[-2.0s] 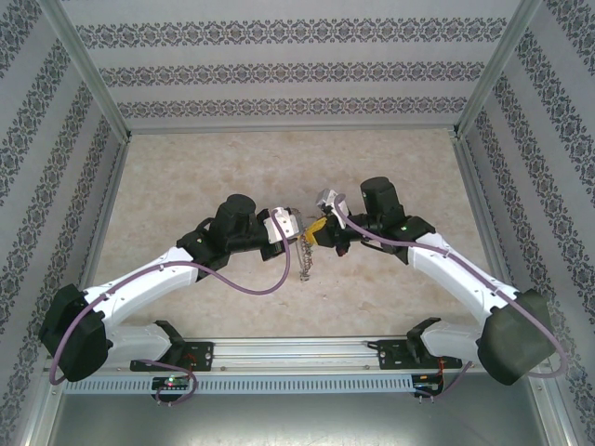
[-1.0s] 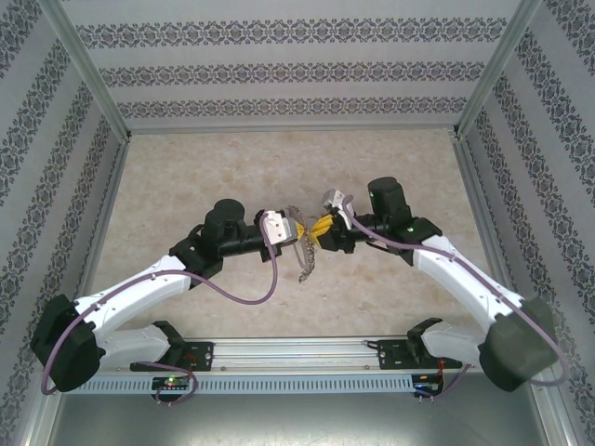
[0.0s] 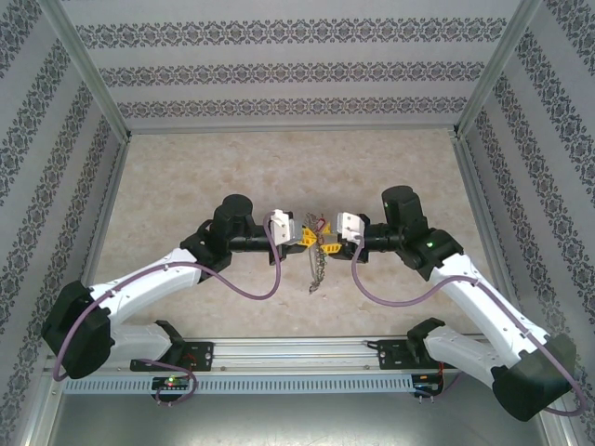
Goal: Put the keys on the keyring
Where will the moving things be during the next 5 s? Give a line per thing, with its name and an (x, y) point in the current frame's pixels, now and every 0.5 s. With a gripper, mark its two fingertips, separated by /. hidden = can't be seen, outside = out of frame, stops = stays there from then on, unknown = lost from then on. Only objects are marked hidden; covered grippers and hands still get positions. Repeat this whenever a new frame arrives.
metal keyring plate with small rings: (315, 252) (316, 253) (317, 254) (318, 255) (318, 254) (318, 252) (320, 244) (320, 235) (312, 236) stops
key with black tag: (312, 289) (312, 291) (312, 293) (315, 294) (316, 294) (311, 289) (309, 270) (343, 261) (316, 273) (320, 271) (319, 263)
key with red tag: hidden hidden hidden (323, 265) (323, 265) (322, 264) (318, 256) (326, 243) (309, 246) stops
key with yellow tag: (319, 241) (320, 244) (320, 248) (321, 250) (321, 250) (323, 246) (328, 235) (306, 230) (304, 234) (302, 237) (303, 240)
robot's left gripper: (316, 240)/(316, 240) (319, 241)/(319, 242) (318, 245)/(318, 246) (318, 246)/(318, 247) (318, 247)/(318, 248) (319, 234)/(319, 251) (300, 223)/(305, 243) (300, 225)/(306, 244) (301, 228)/(305, 243) (301, 228)/(302, 232) (298, 229)/(302, 241)
robot's right gripper: (322, 247)/(323, 235) (321, 248)/(321, 238) (323, 249)/(323, 242) (321, 251)/(321, 244) (321, 247)/(321, 247) (325, 241)/(325, 241) (327, 225)/(327, 225) (323, 224)/(324, 224) (313, 224)/(313, 224) (306, 225)/(307, 225) (305, 224)/(305, 225)

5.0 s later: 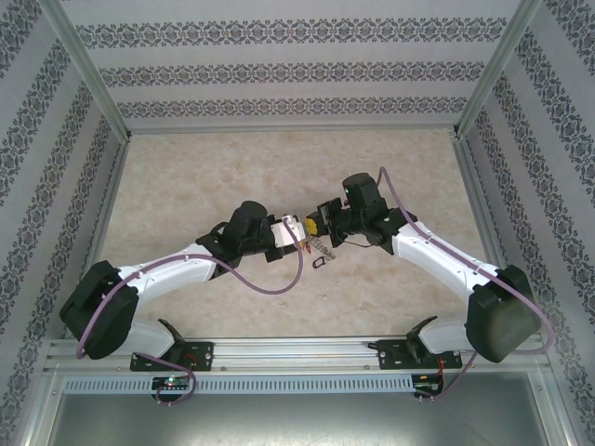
metal keyring plate with small rings: (315, 238) (301, 233) (303, 234) (304, 236) (306, 239) (308, 243) (306, 253) stops
key with black tag: (319, 263) (307, 268) (316, 266) (313, 271) (314, 274) (318, 274) (332, 265) stops
key with red tag: (308, 248) (299, 246) (301, 243) (300, 244) (302, 248) (304, 255) (302, 273) stops
robot's left gripper: (298, 229)/(302, 241) (292, 227)/(297, 242) (296, 230)/(297, 234) (292, 228)/(295, 233) (288, 223)/(293, 235) (296, 226)/(301, 237) (298, 226)/(302, 235) (255, 215)/(264, 222) (210, 224)/(222, 225) (202, 232)/(214, 231) (203, 236)/(215, 235)
robot's right gripper: (305, 225)/(305, 225) (303, 222)/(303, 223) (301, 222)/(301, 222) (300, 221)/(300, 221) (302, 225)/(302, 225) (302, 229)/(302, 229) (300, 226)/(300, 226) (304, 222)/(309, 222) (293, 265)/(290, 256) (289, 266)/(285, 259) (291, 267)/(288, 263)

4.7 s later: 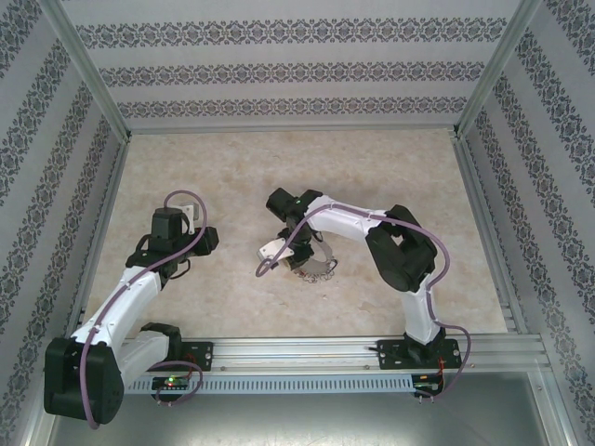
metal keyring plate with small rings: (305, 253) (306, 254) (305, 251) (295, 229) (287, 212) (284, 215) (279, 215) (275, 211) (269, 211) (266, 216) (263, 219)
key with black tag: (333, 265) (332, 266) (326, 267) (299, 266) (291, 242) (302, 252) (281, 259) (281, 259) (286, 261) (271, 269) (258, 266)
key with red tag: (302, 273) (301, 274) (298, 268) (287, 237) (277, 220) (274, 224) (274, 223) (268, 224) (267, 224) (258, 220) (252, 223)
key with yellow tag: hidden hidden (294, 262) (293, 217) (279, 204) (273, 208) (270, 208) (271, 203) (270, 201) (271, 202) (251, 212)
robot's left gripper: (203, 235)/(214, 234) (204, 236)/(215, 235) (214, 232)/(225, 231) (257, 215)/(267, 224) (266, 196)/(275, 206) (275, 192)/(278, 198) (274, 203)/(274, 203) (265, 200)/(269, 211) (261, 203)/(266, 213) (242, 196)/(247, 207) (254, 196)/(257, 204)
robot's right gripper: (291, 266)/(287, 260) (288, 265)/(288, 264) (290, 251)/(290, 251) (291, 215)/(291, 215) (285, 196)/(285, 196) (279, 200)/(279, 200) (275, 196)/(276, 196) (266, 197)/(266, 197) (265, 195)/(265, 195) (265, 195)/(265, 195) (262, 200)/(262, 200)

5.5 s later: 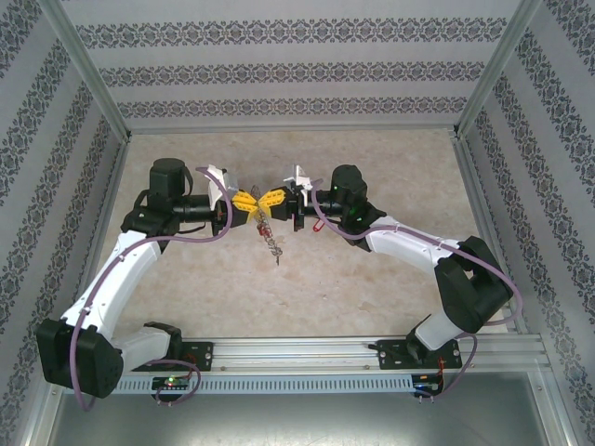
metal keyring plate with small rings: (265, 221) (265, 225) (263, 230) (260, 235) (264, 237) (259, 237) (261, 234) (263, 233) (259, 236) stops
key with black tag: (278, 260) (279, 265) (273, 269) (268, 274) (273, 275) (256, 277) (270, 273) (279, 270) (275, 275) (274, 278) (264, 276)
key with red tag: (261, 230) (258, 230) (258, 239) (258, 248) (257, 245) (255, 247) (255, 242) (256, 241) (254, 243) (256, 248) (255, 248)
key with yellow tag: (252, 213) (251, 214) (251, 221) (251, 229) (252, 232) (253, 232) (254, 230) (254, 227) (252, 230) (252, 233) (252, 235)
robot's left gripper: (257, 205)/(258, 210) (258, 208)/(258, 209) (257, 213)/(257, 213) (257, 222)/(257, 223) (258, 225)/(258, 225) (258, 224)/(259, 226) (259, 217)/(261, 223) (259, 218)/(259, 219) (257, 223)/(257, 223) stops
robot's right gripper: (260, 204)/(260, 203) (259, 206)/(259, 206) (260, 213)/(260, 211) (267, 224)/(267, 215) (264, 230)/(264, 226) (262, 227)/(262, 227) (260, 220)/(260, 220) (261, 219)/(261, 219) (265, 224)/(264, 217) (265, 229)/(263, 219) (260, 228)/(259, 227)

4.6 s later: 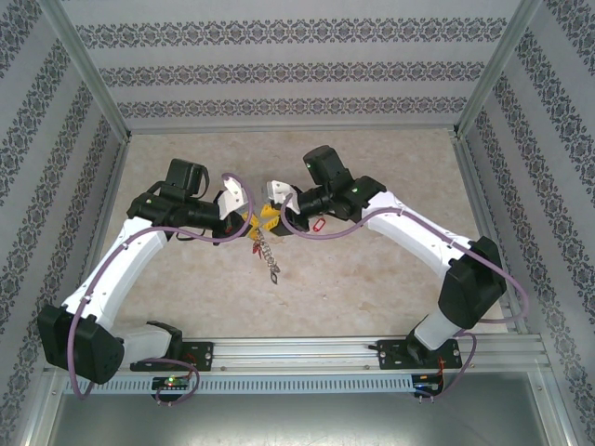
metal keyring plate with small rings: (262, 239) (259, 238) (258, 239) (261, 239) (262, 239) (261, 231) (264, 223) (264, 224) (260, 228) (260, 232) (260, 236)
key with black tag: (273, 278) (261, 276) (259, 278) (274, 277) (277, 279) (269, 266) (272, 260) (274, 262) (271, 265) (267, 270) (263, 275)
key with red tag: (257, 249) (255, 248) (253, 250) (256, 248) (261, 244) (258, 237) (259, 231) (258, 232) (253, 236) (253, 240) (254, 244)
key with yellow tag: (252, 233) (252, 235) (251, 234) (252, 235) (252, 235) (253, 228) (254, 220) (253, 220) (250, 224) (251, 228) (253, 233)
robot's left gripper: (258, 225)/(258, 226) (259, 227)/(259, 227) (258, 226)/(258, 226) (258, 226)/(258, 226) (258, 227)/(258, 228) (258, 218)/(259, 224) (257, 210)/(258, 217) (256, 208)/(257, 212) (255, 214)/(255, 214) (256, 227)/(256, 228) (259, 230)/(259, 231)
robot's right gripper: (264, 228)/(263, 218) (260, 228)/(260, 228) (259, 227)/(259, 226) (260, 229)/(259, 224) (262, 229)/(262, 228) (261, 218)/(261, 218) (264, 208)/(264, 207) (261, 208)/(261, 207) (258, 215)/(258, 213) (262, 226)/(261, 217) (262, 233)/(261, 226)

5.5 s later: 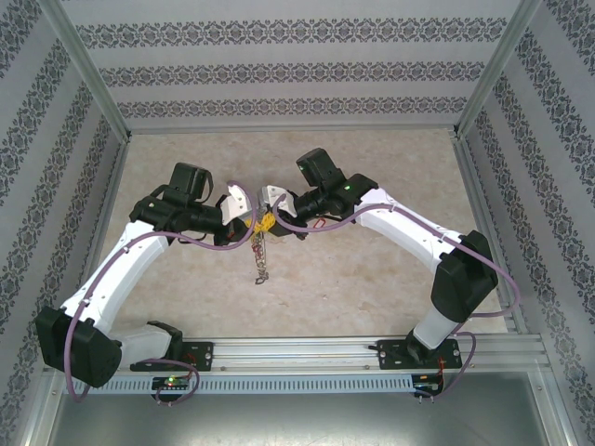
metal keyring plate with small rings: (260, 240) (264, 233) (266, 232) (267, 237) (267, 239) (267, 236) (267, 226) (266, 212) (264, 210) (264, 217) (263, 221)
key with black tag: (259, 281) (268, 272) (273, 272) (268, 275) (268, 279) (273, 277) (278, 267) (283, 250) (278, 249) (268, 258) (262, 263)
key with red tag: (256, 248) (259, 238) (263, 239) (262, 244) (263, 247) (263, 245) (261, 236) hidden hidden hidden (257, 231)
key with yellow tag: (255, 237) (256, 229) (257, 226) (258, 230) (258, 233) (259, 232) (261, 220) (268, 199) (270, 197) (268, 207) (267, 213)
robot's left gripper: (260, 229)/(260, 231) (261, 218)/(262, 223) (264, 215)/(264, 216) (264, 224)/(264, 224) (265, 226)/(265, 226) (264, 223)/(265, 227) (262, 213)/(263, 220) (261, 217)/(263, 222) (244, 200)/(249, 212) (253, 196)/(256, 205) (253, 201)/(257, 211)
robot's right gripper: (263, 230)/(263, 230) (266, 219)/(266, 218) (267, 217)/(267, 217) (273, 228)/(273, 221) (268, 227)/(268, 224) (267, 222)/(267, 222) (269, 200)/(269, 199) (268, 180)/(268, 179) (265, 188)/(265, 188) (261, 204)/(261, 204) (260, 208)/(260, 208)

